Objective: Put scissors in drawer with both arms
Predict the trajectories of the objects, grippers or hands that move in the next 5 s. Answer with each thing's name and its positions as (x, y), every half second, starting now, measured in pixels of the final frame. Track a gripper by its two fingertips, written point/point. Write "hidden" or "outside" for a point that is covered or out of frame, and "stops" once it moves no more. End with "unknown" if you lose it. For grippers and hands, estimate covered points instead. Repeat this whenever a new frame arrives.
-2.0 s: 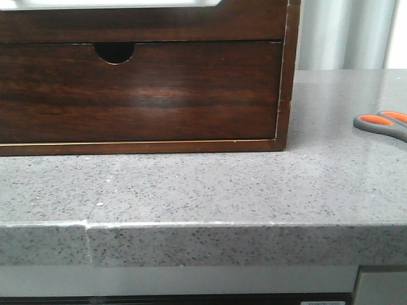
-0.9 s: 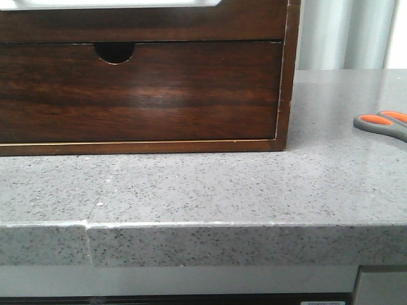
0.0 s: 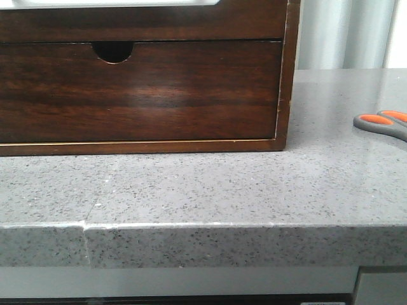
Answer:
wooden drawer with white handle: (143, 20) (143, 20) (143, 20) (143, 20) (143, 20) (143, 20) (144, 20) (144, 20) (146, 20) (149, 20) (152, 20)
left gripper: outside outside outside outside outside (53, 33)/(48, 37) (49, 21)/(44, 21) (44, 9)/(40, 6) outside outside outside

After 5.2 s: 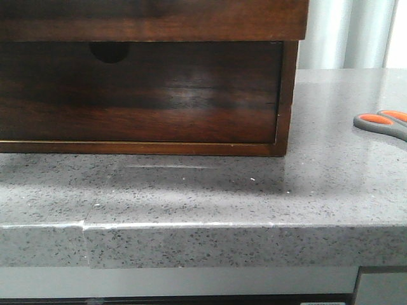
wooden drawer with white handle: (153, 20) (156, 21) (160, 24) (163, 30) (164, 34) stops

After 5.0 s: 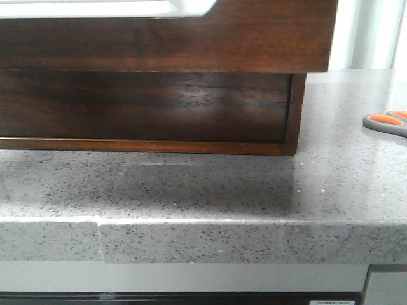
grey and orange scissors: (387, 125) (387, 125) (387, 125) (387, 125) (385, 124) (388, 92) (392, 60) hidden hidden hidden hidden
right gripper: outside outside (406, 118)/(406, 109) (405, 139)/(406, 126) (404, 143)/(406, 135) (405, 107)/(406, 101) (406, 71)/(406, 66) outside outside outside outside

